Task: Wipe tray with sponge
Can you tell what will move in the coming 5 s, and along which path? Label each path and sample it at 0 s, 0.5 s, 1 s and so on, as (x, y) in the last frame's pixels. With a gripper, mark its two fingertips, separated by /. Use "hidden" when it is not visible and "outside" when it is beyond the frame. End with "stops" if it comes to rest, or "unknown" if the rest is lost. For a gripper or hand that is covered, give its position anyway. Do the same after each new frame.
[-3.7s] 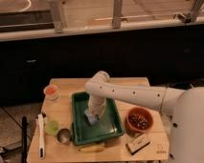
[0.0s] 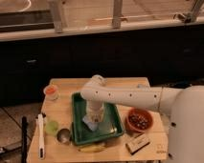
blue sponge: (91, 123) (95, 124) (93, 121) (90, 122) (90, 122) (91, 119) (93, 121) (95, 123) (92, 121) (89, 119) (89, 119)
robot's right gripper: (98, 124)/(95, 124) (102, 125)/(100, 126) (102, 120)/(99, 120) (97, 123)/(95, 123) (102, 128)/(100, 128) (100, 120)/(98, 121) (94, 123)/(92, 124) (101, 128)/(99, 129) (101, 122)/(99, 123) (97, 120)/(95, 121) (97, 120)/(95, 121)

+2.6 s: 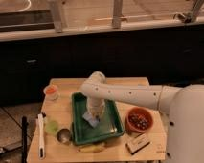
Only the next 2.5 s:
blue sponge: (91, 119) (93, 121) (95, 124) (90, 120) (89, 119) (89, 119)
robot's right gripper: (98, 120)/(96, 120) (94, 125)/(92, 126) (102, 127)/(100, 127) (99, 121)/(97, 122) (97, 120)/(95, 121) (97, 120)/(95, 121)

